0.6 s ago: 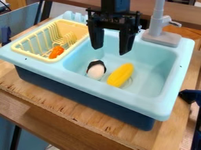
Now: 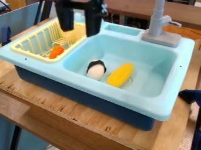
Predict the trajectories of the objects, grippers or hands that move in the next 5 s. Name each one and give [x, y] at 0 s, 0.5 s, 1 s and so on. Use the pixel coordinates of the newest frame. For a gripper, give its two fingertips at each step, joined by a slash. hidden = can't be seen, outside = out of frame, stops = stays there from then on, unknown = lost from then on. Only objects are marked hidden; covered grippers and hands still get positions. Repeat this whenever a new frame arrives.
orange toy pepper: [56, 53] [56, 53] [56, 53] [56, 53] [56, 53] [56, 53] [56, 53] [62, 54] [92, 57] [121, 59] [142, 66]
black robot gripper: [68, 30]/[93, 35] [43, 29]/[67, 34] [18, 27]/[41, 32] [31, 37]/[53, 40] [45, 48]/[65, 48] [50, 53]/[68, 52] [50, 55]/[66, 53] [56, 57]/[70, 55] [85, 57]/[100, 57] [114, 56]/[130, 59] [135, 62]/[152, 66]

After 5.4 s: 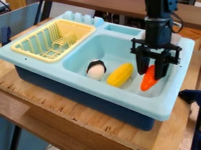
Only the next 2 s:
orange toy pepper: [150, 78] [128, 76] [137, 78] [145, 83] [149, 85]
yellow toy corn: [120, 75] [118, 75] [116, 74] [119, 74] [119, 74]
black robot gripper: [142, 74]/[160, 79] [122, 71]/[138, 75] [131, 74]/[146, 78] [125, 66]/[144, 72] [107, 46]/[131, 54]

